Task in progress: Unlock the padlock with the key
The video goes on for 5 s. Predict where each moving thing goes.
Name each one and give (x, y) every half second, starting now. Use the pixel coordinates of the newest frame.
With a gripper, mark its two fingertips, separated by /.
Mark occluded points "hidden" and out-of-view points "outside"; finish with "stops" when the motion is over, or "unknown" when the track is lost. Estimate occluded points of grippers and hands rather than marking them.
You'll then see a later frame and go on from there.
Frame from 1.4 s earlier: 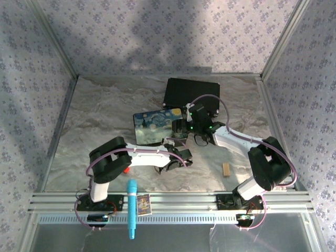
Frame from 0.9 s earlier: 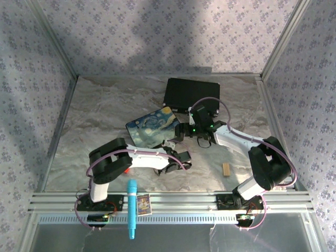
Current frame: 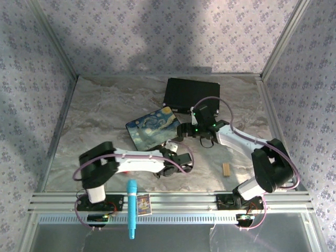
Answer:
brass padlock: hidden (159, 155) hidden hidden hidden hidden (164, 154) (168, 153) (174, 153) (179, 154) (189, 155)
small metal key: hidden (154, 160) hidden hidden (156, 161) (158, 160) (160, 159) hidden hidden hidden (187, 161)
robot's left gripper: (153, 155)/(166, 161) (138, 140)/(158, 143) (127, 139)/(148, 139) (126, 142)/(146, 142) (125, 141)/(145, 141) (132, 134)/(151, 141) (144, 134)/(155, 144) (146, 135)/(155, 144) (146, 135)/(155, 145) (144, 131)/(156, 144) (147, 133)/(162, 144)
robot's right gripper: (180, 131)/(193, 130) (178, 128)/(194, 126) (159, 155)/(172, 151) (155, 157)/(165, 153) (157, 157)/(161, 156) (162, 156)/(163, 156) (164, 153)/(165, 153) (167, 150)/(167, 150) (172, 144)/(172, 145) (176, 151)/(177, 151) (187, 155)/(187, 155)

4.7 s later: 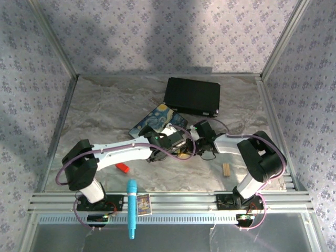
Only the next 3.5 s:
Starry Night painted box: (158, 130) (157, 130) (155, 129) (150, 127) (148, 125) stops
brass padlock: (182, 154) (193, 156) (195, 157) stops
small metal key: hidden (187, 161) hidden hidden (197, 164) stops
robot's left gripper: (147, 132)/(161, 145) (143, 133)/(159, 143) (154, 135)/(171, 146) (135, 141)/(150, 150) (124, 137)/(142, 144) (112, 115)/(135, 116) (83, 126)/(103, 123) (84, 125)/(103, 120)
robot's right gripper: (180, 152)/(181, 152) (189, 157)/(191, 157) (191, 157)/(198, 157) (191, 158)/(199, 157) (193, 159)/(203, 158) (200, 125)/(219, 125) (230, 124)/(249, 127) (232, 120)/(250, 123)

